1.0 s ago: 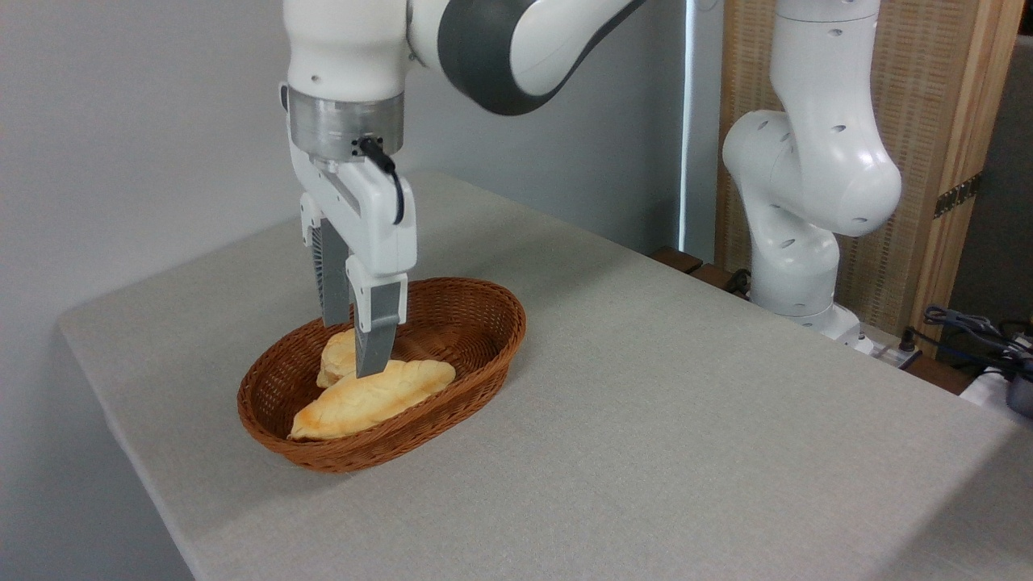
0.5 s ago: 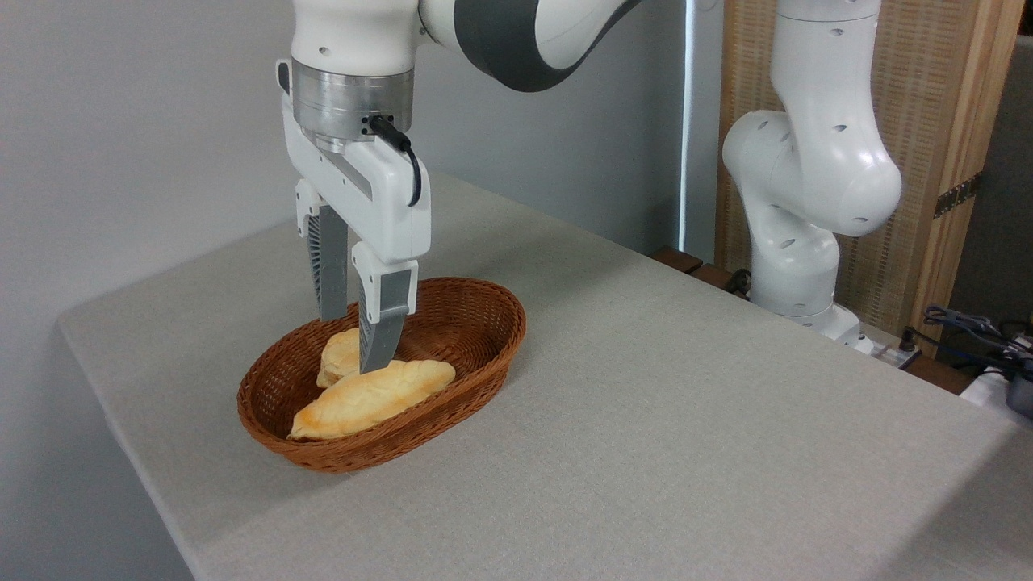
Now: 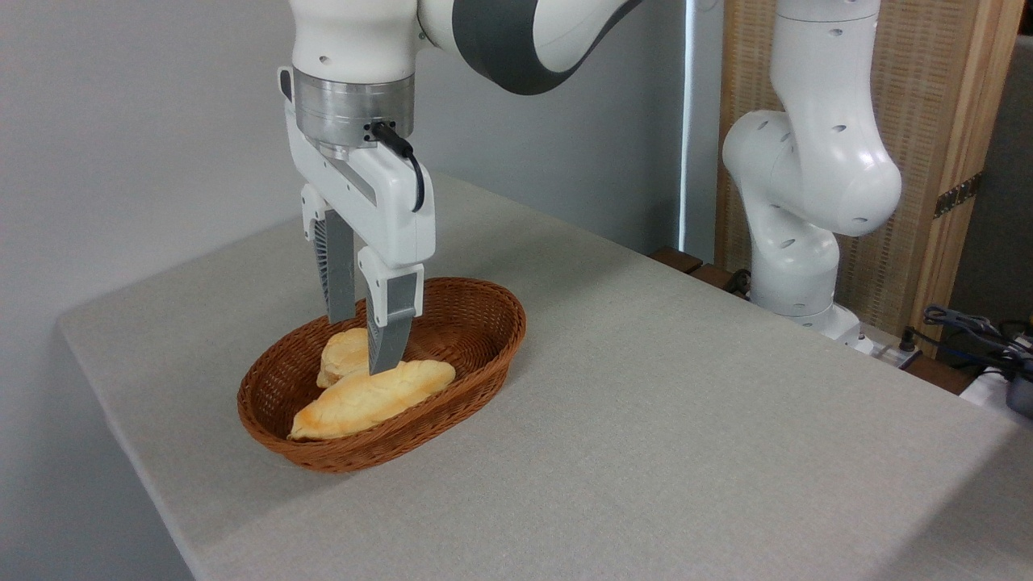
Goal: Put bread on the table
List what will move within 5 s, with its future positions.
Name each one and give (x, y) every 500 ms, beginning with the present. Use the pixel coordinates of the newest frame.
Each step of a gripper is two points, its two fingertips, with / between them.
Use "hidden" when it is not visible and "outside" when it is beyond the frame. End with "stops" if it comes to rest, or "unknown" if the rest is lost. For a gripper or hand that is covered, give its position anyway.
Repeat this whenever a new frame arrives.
long golden bread: (371, 400) (371, 400) (371, 400) (372, 401) (373, 402) (370, 402) (368, 402) (355, 390) (346, 364) (373, 364) (436, 448)
robot gripper: (383, 371)/(341, 321) (395, 370)/(355, 320) (402, 375)/(366, 327) (406, 389)/(373, 341) (410, 403)/(380, 356) (410, 407)/(385, 368) (405, 402)/(388, 376) (391, 386)/(378, 366) (385, 358)/(371, 339) (413, 354)/(395, 336) (479, 432)/(451, 411)

